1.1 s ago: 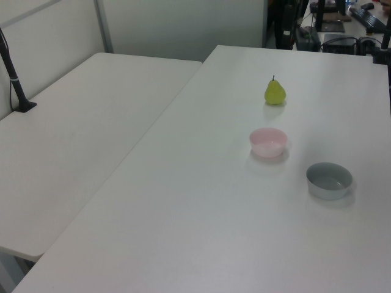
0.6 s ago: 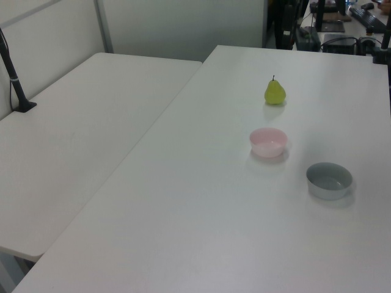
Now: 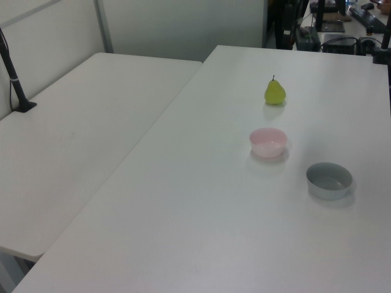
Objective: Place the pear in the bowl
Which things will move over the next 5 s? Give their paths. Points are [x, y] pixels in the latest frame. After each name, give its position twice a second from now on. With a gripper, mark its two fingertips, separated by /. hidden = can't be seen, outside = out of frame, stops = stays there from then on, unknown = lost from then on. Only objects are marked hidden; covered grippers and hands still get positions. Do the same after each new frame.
green pear: [275, 93] [275, 93] [275, 93] [275, 93] [275, 93] [275, 93] [274, 93] [275, 89] [285, 58] [292, 37] [291, 44]
gripper: [292, 33]/[286, 43] [294, 27]/[294, 37] [293, 21]/[292, 32] [285, 48]/[282, 60] [279, 71]/[276, 84] [276, 83]/[273, 95] [276, 89]/[274, 99] [276, 85]/[274, 94] [287, 53]/[286, 62] [296, 34]/[293, 41] [290, 37]/[287, 43]

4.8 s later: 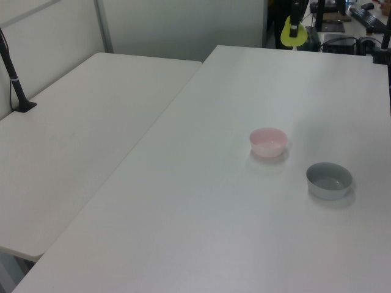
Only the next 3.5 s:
green pear: [294, 33] [288, 58] [281, 86] [272, 114] [268, 129] [271, 135] [272, 139] [272, 139]
gripper: [295, 31]/[292, 37] [289, 54]/[287, 61] [282, 86]/[281, 94] [270, 113]/[267, 122] [268, 126]/[265, 136] [269, 129]/[265, 139] [268, 121]/[263, 135] [275, 82]/[268, 94]

